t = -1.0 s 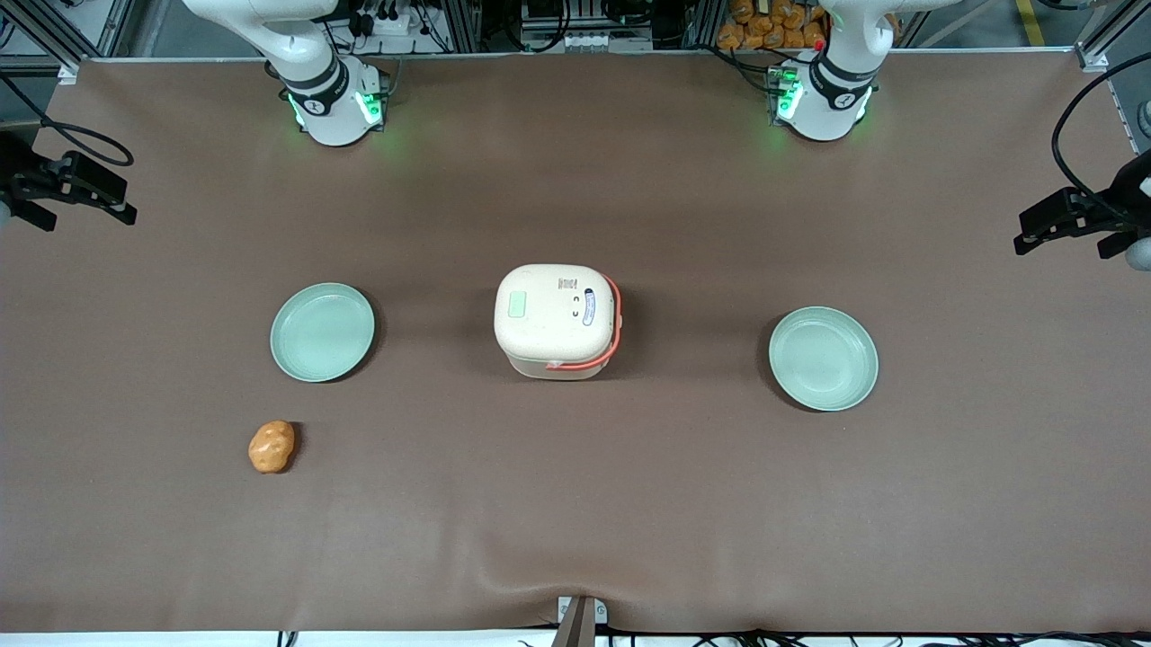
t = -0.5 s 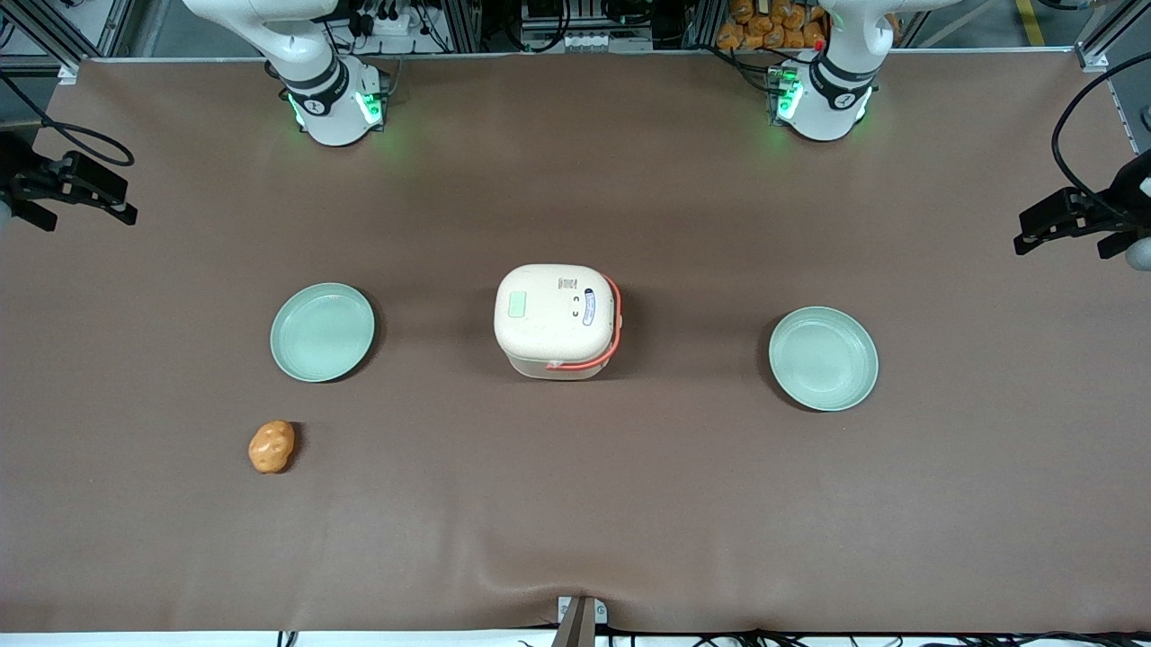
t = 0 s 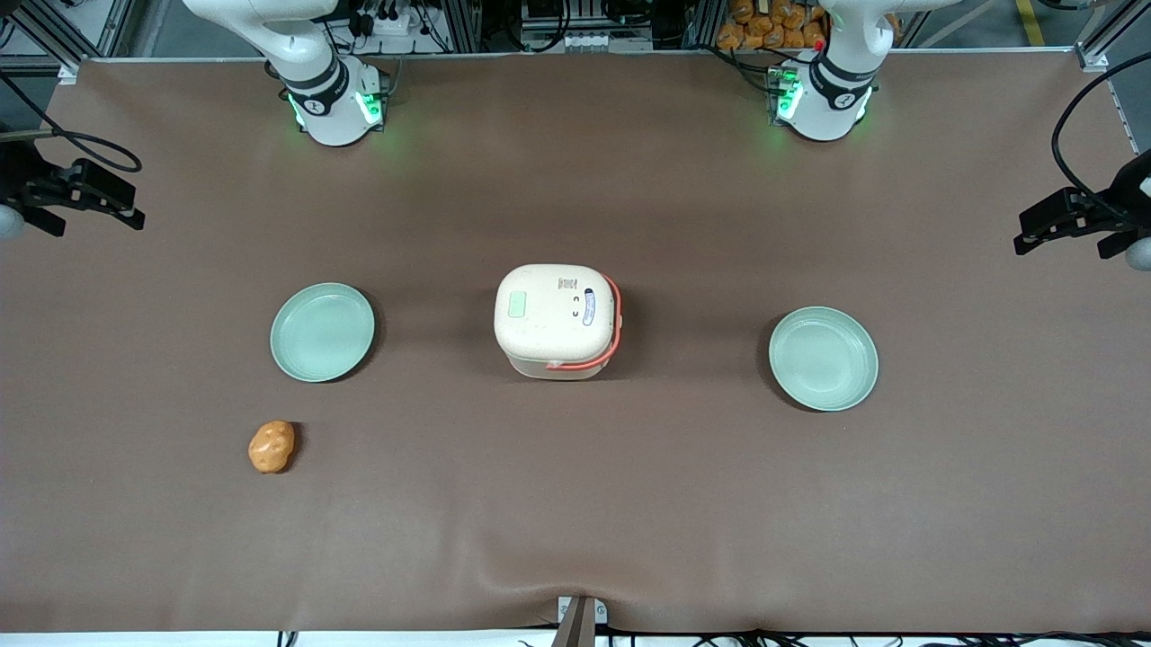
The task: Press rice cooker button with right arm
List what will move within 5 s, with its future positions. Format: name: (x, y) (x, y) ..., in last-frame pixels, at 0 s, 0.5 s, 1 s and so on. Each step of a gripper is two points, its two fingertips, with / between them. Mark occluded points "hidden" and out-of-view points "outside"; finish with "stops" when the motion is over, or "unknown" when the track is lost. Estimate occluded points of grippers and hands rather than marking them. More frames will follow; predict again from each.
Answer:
gripper: (66, 230)/(140, 224) (139, 229)/(213, 220) (256, 234)/(327, 229) (357, 237)/(417, 237) (449, 268)/(458, 268) (484, 281)/(485, 281) (507, 300)/(507, 300) (512, 305)/(512, 305) (517, 308)/(518, 308) (518, 309)/(519, 309) (505, 291)/(508, 291)

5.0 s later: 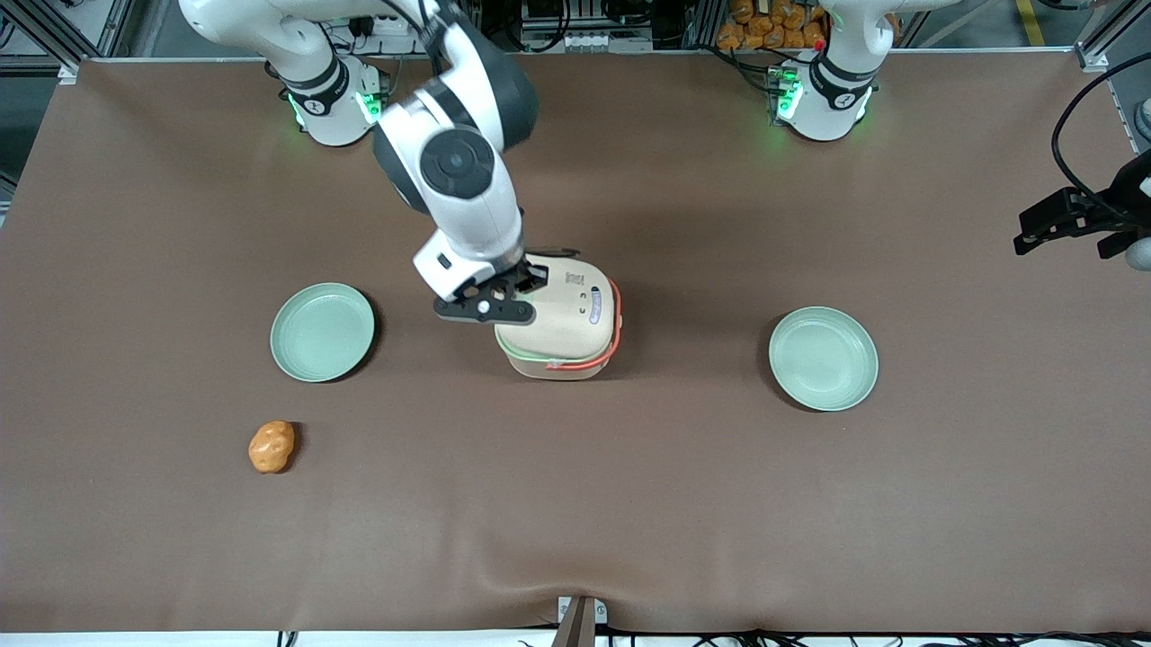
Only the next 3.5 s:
gripper: (509, 295)/(511, 295) (389, 272)/(432, 273) (211, 233)/(285, 232) (82, 231)/(154, 228) (100, 215)/(169, 213) (80, 213)/(152, 209) (66, 202)/(141, 198) (64, 203)/(139, 199)

